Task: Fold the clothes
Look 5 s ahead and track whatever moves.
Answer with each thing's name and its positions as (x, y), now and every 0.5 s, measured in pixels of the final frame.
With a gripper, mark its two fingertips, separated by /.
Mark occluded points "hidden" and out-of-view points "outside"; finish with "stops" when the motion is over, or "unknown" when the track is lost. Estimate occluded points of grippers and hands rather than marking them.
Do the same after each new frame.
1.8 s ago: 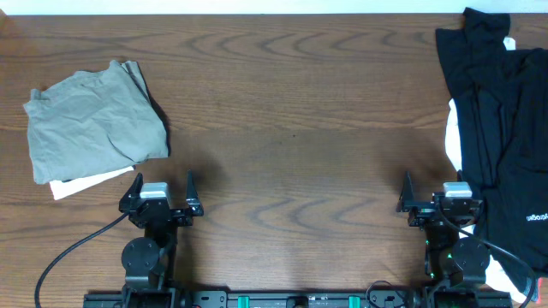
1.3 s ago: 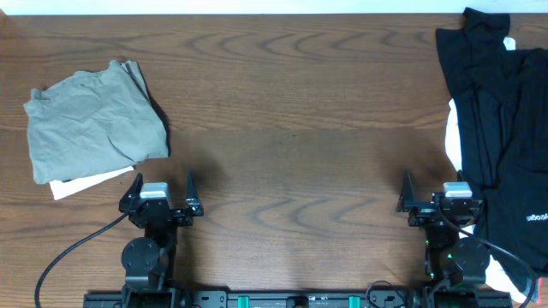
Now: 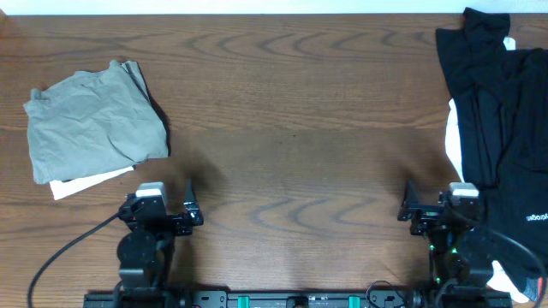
black T-shirt with white logo: (514, 161) (514, 161) (514, 161) (514, 161) (514, 161) (495, 152) (464, 138) (404, 143) (374, 146) (359, 137) (349, 133)
robot's left gripper: (147, 184)/(192, 181) (143, 185)/(191, 180) (153, 188)/(199, 183) (154, 189)/(199, 183) (154, 189)/(200, 183) (154, 189)/(200, 183) (154, 189)/(200, 183) (154, 189)/(200, 183) (172, 172)/(215, 172) (187, 171)/(228, 173) (190, 175)/(230, 175)
robot's right gripper: (410, 181)/(458, 185) (415, 176)/(464, 182) (479, 182)/(522, 214) (494, 204)/(521, 229) (497, 210)/(508, 221) (501, 214)/(501, 214) (506, 100)/(506, 100) (346, 113)/(346, 113) (325, 102)/(325, 102) (287, 41)/(311, 34) (334, 117)/(374, 108)

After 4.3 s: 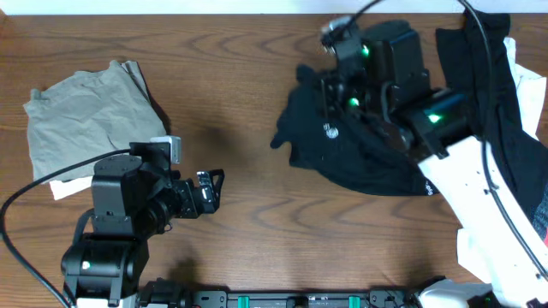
black T-shirt with white logo: (364, 139) (351, 134) (349, 133) (345, 124) (344, 123) (338, 132) (332, 140) (325, 149) stops
robot's left gripper: (183, 170)/(225, 172) (188, 174)/(229, 175) (191, 176)/(231, 176) (191, 177)/(231, 176) (191, 177)/(231, 176) (191, 177)/(231, 176) (191, 177)/(231, 176) (191, 177)/(231, 176) (204, 198)/(242, 193) (251, 217)/(282, 202) (263, 227)/(289, 208)
robot's right gripper: (307, 70)/(307, 70) (303, 79)/(345, 70) (334, 156)/(370, 144) (327, 195)/(355, 180) (337, 190)/(359, 180) (359, 185)/(362, 184) (309, 210)/(309, 210) (292, 198)/(301, 189) (340, 170)/(357, 164) (349, 172)/(366, 168) (351, 174)/(366, 170)

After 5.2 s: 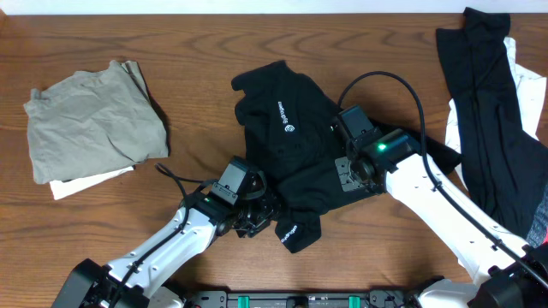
black T-shirt with white logo: (325, 149) (325, 149) (310, 156) (297, 162) (295, 163) (296, 163) (294, 150) (293, 140) stops
robot's left gripper: (272, 220)/(287, 209) (279, 213)/(279, 213) (250, 197)/(251, 197) (236, 194)/(237, 194) (236, 196)/(237, 195) (236, 196)/(237, 196) (236, 196)/(237, 196) (237, 193)/(237, 193) stops
robot's right gripper: (351, 174)/(366, 170) (352, 174)/(365, 170) (365, 184)/(383, 181) (341, 210)/(362, 202) (333, 209)/(348, 201) (343, 206)/(343, 206) (438, 110)/(474, 118) (404, 155)/(437, 162) (365, 163)/(386, 160) (359, 161)/(378, 156) (359, 153)/(375, 149)

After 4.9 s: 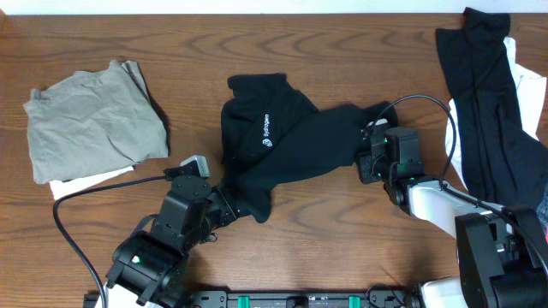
black T-shirt with white logo: (293, 140) (293, 140) (285, 142) (297, 153) (307, 161) (305, 165) stops
robot's left gripper: (235, 189)/(236, 189) (235, 189)/(236, 189) (218, 175)/(218, 174) (175, 147)/(176, 147) (206, 157)/(207, 157) (214, 164)/(215, 163) (224, 153)/(225, 152) (233, 166)/(253, 154) (232, 187)/(252, 173) (240, 187)/(262, 176) (232, 185)/(255, 174)
robot's right gripper: (357, 155)/(374, 151) (372, 147)/(372, 147) (401, 150)/(401, 150) (491, 141)/(491, 141) (491, 151)/(491, 151) (466, 152)/(466, 152) (441, 158)/(441, 158) stops

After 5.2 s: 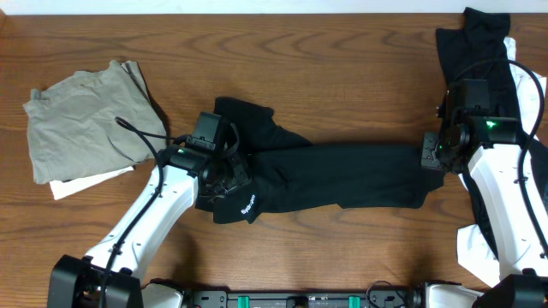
black T-shirt with white logo: (304, 168) (304, 167) (304, 166) (309, 159) (310, 187) (316, 161) (330, 81) (335, 60) (325, 119) (322, 135) (317, 134)
robot's left gripper: (232, 185)/(252, 175) (246, 172)/(254, 168) (250, 170)/(250, 170) (207, 124)/(208, 124) (151, 161)/(152, 161) (181, 93)/(182, 93) (214, 6)/(215, 5) (202, 40)/(203, 40) (228, 166)/(229, 165) (227, 194)/(227, 194) (226, 155)/(227, 155)
robot's right gripper: (440, 158)/(440, 158) (440, 158)/(440, 158) (440, 158)/(440, 158) (472, 142)/(472, 142) (541, 162)/(541, 162) (526, 114)/(526, 114) (469, 49)/(469, 49) (509, 78)/(509, 78) (460, 163)/(460, 163) (452, 187)/(452, 187) (470, 154)/(470, 154)

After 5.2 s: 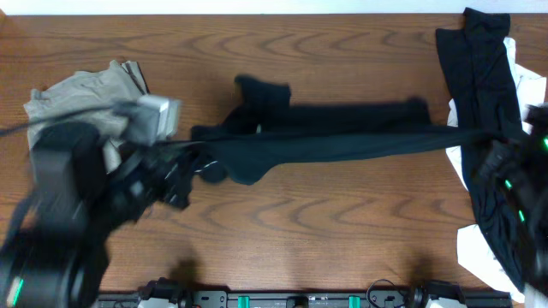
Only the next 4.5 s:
black T-shirt with white logo: (315, 134) (324, 178) (324, 103) (320, 27) (315, 110) (318, 127) (321, 139) (323, 136) (325, 128) (324, 124)
robot's left gripper: (202, 141)/(204, 141) (193, 85)/(194, 86) outside (163, 26)/(164, 25) (211, 146)/(212, 146) (218, 193)/(219, 193) (218, 212)/(218, 212) (221, 184)/(222, 184) (241, 159)/(242, 159) (233, 148)/(234, 148)
robot's right gripper: (504, 142)/(504, 142) (507, 100)/(507, 100) (493, 18)/(493, 18) (527, 51)/(527, 51) (460, 156)/(460, 156) (469, 193)/(469, 193) (462, 208)/(462, 208) (460, 202)/(460, 202) (452, 173)/(452, 173) (451, 165)/(451, 165)

